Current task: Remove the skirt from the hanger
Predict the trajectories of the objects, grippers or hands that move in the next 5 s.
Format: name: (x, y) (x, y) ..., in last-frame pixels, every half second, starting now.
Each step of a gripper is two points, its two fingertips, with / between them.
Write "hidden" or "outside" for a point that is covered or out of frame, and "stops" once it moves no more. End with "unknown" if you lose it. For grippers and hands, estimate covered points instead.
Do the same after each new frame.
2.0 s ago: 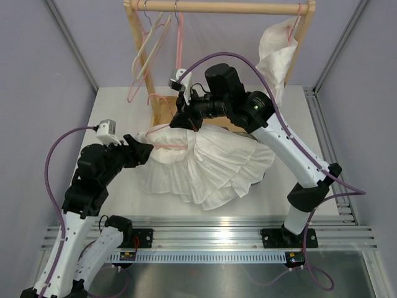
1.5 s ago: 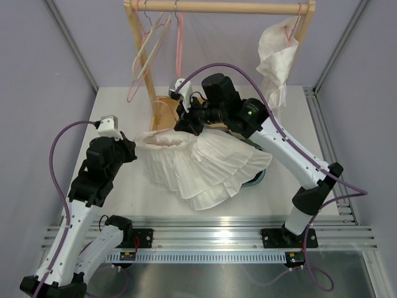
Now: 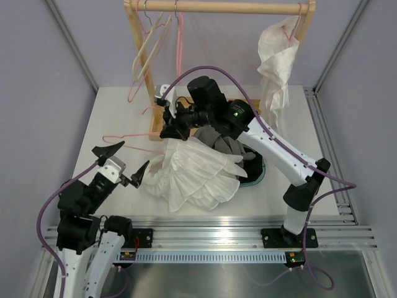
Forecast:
white pleated skirt: (194, 173) (196, 177) (200, 176) (199, 171) (193, 165) (188, 166) (182, 168) stops
pink wire hanger: (159, 140) (169, 150) (173, 153) (163, 152) (137, 152) (122, 148) (115, 141) (160, 162) (178, 163) (184, 158) (198, 147)
robot's left gripper: (126, 142)/(149, 160) (150, 148)/(154, 154) (146, 147)/(156, 161) (148, 157)/(148, 157) (119, 157)/(120, 158) (104, 161)/(104, 161) (98, 157)/(99, 157) (138, 168)/(139, 168) (161, 163)/(162, 163) (166, 160)/(166, 161) (163, 142)/(172, 160)
robot's right gripper: (161, 135)/(161, 135) (166, 146)/(166, 146) (165, 149)/(165, 149) (163, 150)/(162, 147) (172, 135)/(173, 126) (174, 134)/(174, 116) (183, 142)/(183, 126) (217, 157)/(209, 131) (227, 167)/(222, 144) (216, 155)/(215, 148) (220, 151)/(220, 151)

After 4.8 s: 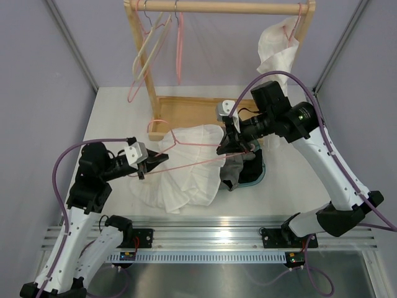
white pleated skirt: (182, 168) (182, 168) (182, 168) (182, 168) (182, 168) (182, 168) (182, 168) (182, 168) (183, 167) (173, 137) (185, 138)
pink wire hanger: (185, 155) (227, 131) (231, 74) (227, 48) (204, 50) (199, 53) stops
robot's left gripper: (168, 155)/(169, 156) (138, 132)/(159, 151) (132, 147)/(155, 160) (131, 150)/(153, 160) (131, 150)/(153, 160) (133, 150)/(155, 161) (145, 156)/(164, 159) (157, 163)/(171, 154) (165, 148)/(165, 148) (159, 95)/(159, 95) (183, 45)/(183, 45)
robot's right gripper: (217, 152)/(217, 152) (251, 140)/(251, 140) (250, 93)/(250, 93) (234, 61)/(234, 61) (212, 68)/(212, 68) (206, 80)/(209, 79) (221, 89)/(243, 72) (246, 135)/(264, 115) (251, 155)/(268, 137) (256, 157)/(272, 142) (257, 157)/(274, 142)

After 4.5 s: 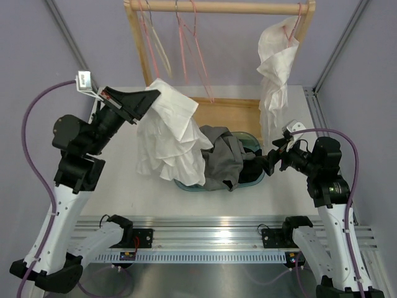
white pleated skirt: (172, 135) (186, 138) (201, 141) (212, 146) (209, 154) (210, 157) (213, 159) (213, 160) (211, 158) stops
robot's left gripper: (157, 89)/(157, 89) (188, 46)/(188, 46) (219, 58)/(219, 57) (204, 126)/(205, 126) (189, 138)/(190, 138) (215, 128)/(215, 128) (228, 138)/(228, 138) (216, 144)/(228, 146) (208, 127)/(225, 136) (156, 138)/(177, 151) (150, 154)/(171, 167)
robot's right gripper: (256, 157)/(272, 142) (257, 156)/(274, 142) (261, 154)/(279, 140) (262, 154)/(281, 140) (263, 153)/(281, 140) (263, 153)/(282, 140) (264, 153)/(283, 139) (260, 162)/(276, 145) (267, 152)/(282, 127) (287, 65)/(308, 64) (281, 45)/(297, 50)

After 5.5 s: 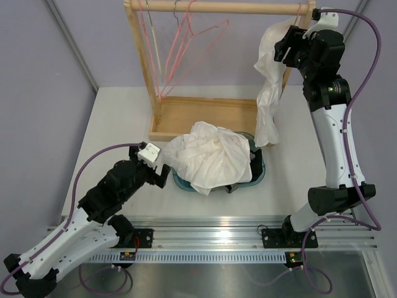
long white skirt: (271, 77) (270, 77) (275, 79) (273, 78) (274, 94) (284, 144) (289, 167) (287, 169) (284, 169) stops
pink wire hanger: (286, 50) (285, 48) (288, 48) (284, 44) (275, 64) (269, 118) (269, 140) (266, 145) (262, 148) stops
robot's left gripper: (150, 154)/(171, 167) (150, 154)/(170, 167) (149, 154)/(170, 167) (149, 154)/(170, 167) (163, 153)/(182, 168) (208, 137)/(225, 145) (232, 129)/(247, 134) (237, 148)/(246, 172) (248, 144)/(254, 164) (238, 140)/(246, 155) (247, 138)/(252, 147)
robot's right gripper: (276, 45)/(293, 48) (273, 61)/(290, 65) (281, 65)/(281, 65) (280, 61)/(280, 61) (277, 83)/(277, 83) (285, 134)/(285, 134) (289, 156)/(289, 156) (282, 159)/(283, 159) (280, 159)/(280, 159) stops

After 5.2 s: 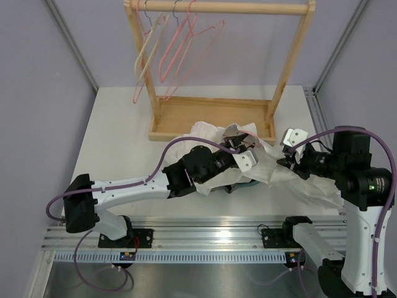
long white skirt: (284, 167) (292, 160) (302, 152) (292, 153) (273, 158) (263, 160) (258, 162) (254, 164) (250, 165) (248, 172) (244, 179)
pink wire hanger: (261, 148) (266, 136) (271, 122) (272, 123) (270, 129) (266, 132) (262, 133) (260, 136) (257, 141) (255, 150) (251, 157)
robot's left gripper: (249, 134)/(254, 143) (247, 142)/(248, 143) (257, 129)/(258, 129) (262, 140)/(263, 141) (262, 143)/(263, 144) (257, 145)/(257, 145) (248, 150)/(249, 151) (244, 153)/(244, 153) (242, 155)/(242, 155) (241, 167)/(241, 168) (239, 171)/(239, 171)
robot's right gripper: (278, 159)/(278, 159) (273, 163)/(280, 150) (285, 138)/(309, 116) (292, 128)/(321, 110) (280, 141)/(301, 124) (300, 125)/(300, 125) (302, 117)/(302, 117) (304, 120)/(304, 120) (300, 124)/(300, 124) (295, 137)/(298, 134) (296, 141)/(296, 141)

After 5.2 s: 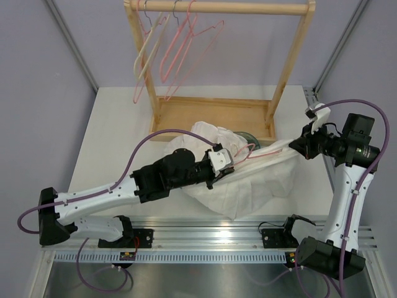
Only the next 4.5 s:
pink wire hanger: (249, 160) (243, 160) (238, 162) (246, 167) (254, 168) (254, 159) (253, 157) (251, 158) (250, 158) (248, 156)
robot's left gripper: (234, 169)/(234, 170) (223, 169)/(223, 170) (221, 170)/(221, 170) (231, 178)/(232, 179) (241, 178)/(241, 178) (238, 169)/(238, 170) (235, 168)/(235, 168) (232, 168)/(233, 169) stops
robot's right gripper: (293, 143)/(293, 143) (287, 140)/(287, 140) (286, 141)/(286, 141) (289, 142)/(301, 120) (271, 152)/(277, 125) (260, 163)/(261, 140) (252, 163)/(251, 147) (248, 159)/(246, 138) (245, 169)/(245, 154) (242, 158)/(242, 147)

